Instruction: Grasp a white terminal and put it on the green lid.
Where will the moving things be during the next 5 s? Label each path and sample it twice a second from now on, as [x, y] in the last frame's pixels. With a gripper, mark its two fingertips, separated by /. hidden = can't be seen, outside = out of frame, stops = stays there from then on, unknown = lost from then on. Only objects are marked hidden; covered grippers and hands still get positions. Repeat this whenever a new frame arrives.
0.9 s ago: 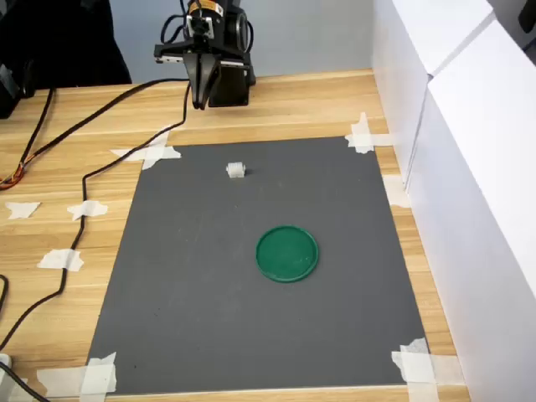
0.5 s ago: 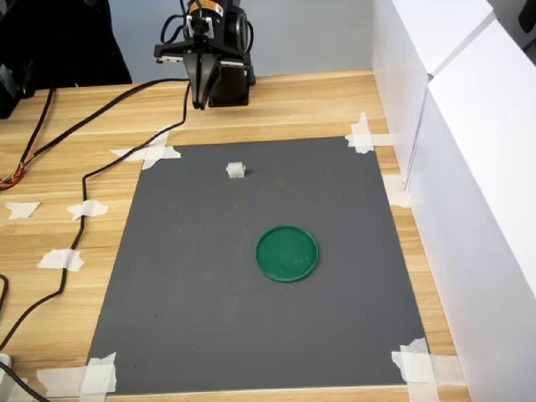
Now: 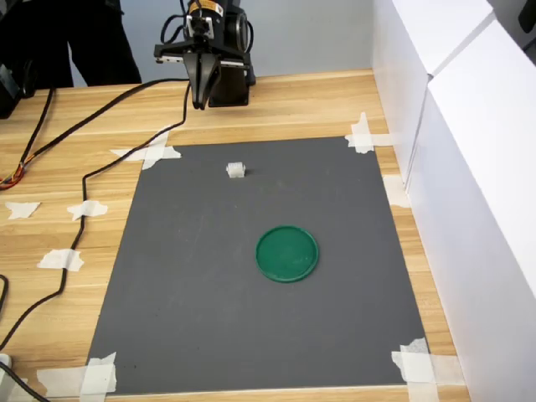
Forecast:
gripper: [201, 106]/[201, 106] [201, 106]/[201, 106] [201, 106]/[201, 106] [192, 90]/[192, 90] [199, 97]/[199, 97] [217, 105]/[209, 107] [236, 111]/[190, 123] [237, 138]/[192, 150] [250, 145]/[206, 160] [251, 156]/[208, 170] [255, 161]/[215, 176]

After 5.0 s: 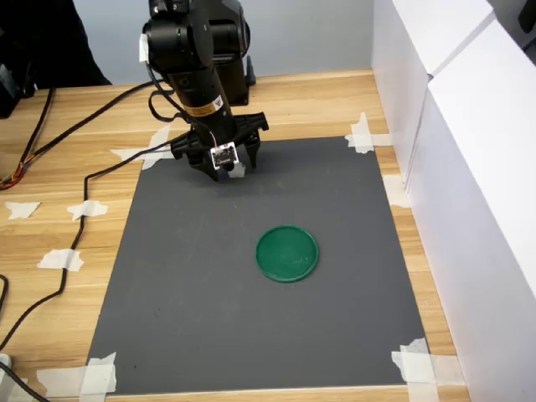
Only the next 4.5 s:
white terminal: [236, 170] [236, 171] [235, 172] [267, 208] hidden hidden hidden [278, 251] stops
gripper: [255, 161]/[215, 176] [247, 165]/[227, 172] [245, 167]/[225, 174] [276, 199]/[255, 211] [285, 234]/[265, 246] [288, 243]/[268, 255] [298, 236]/[260, 260] [296, 219]/[251, 244] [188, 165]/[184, 165] [192, 110]/[192, 110]

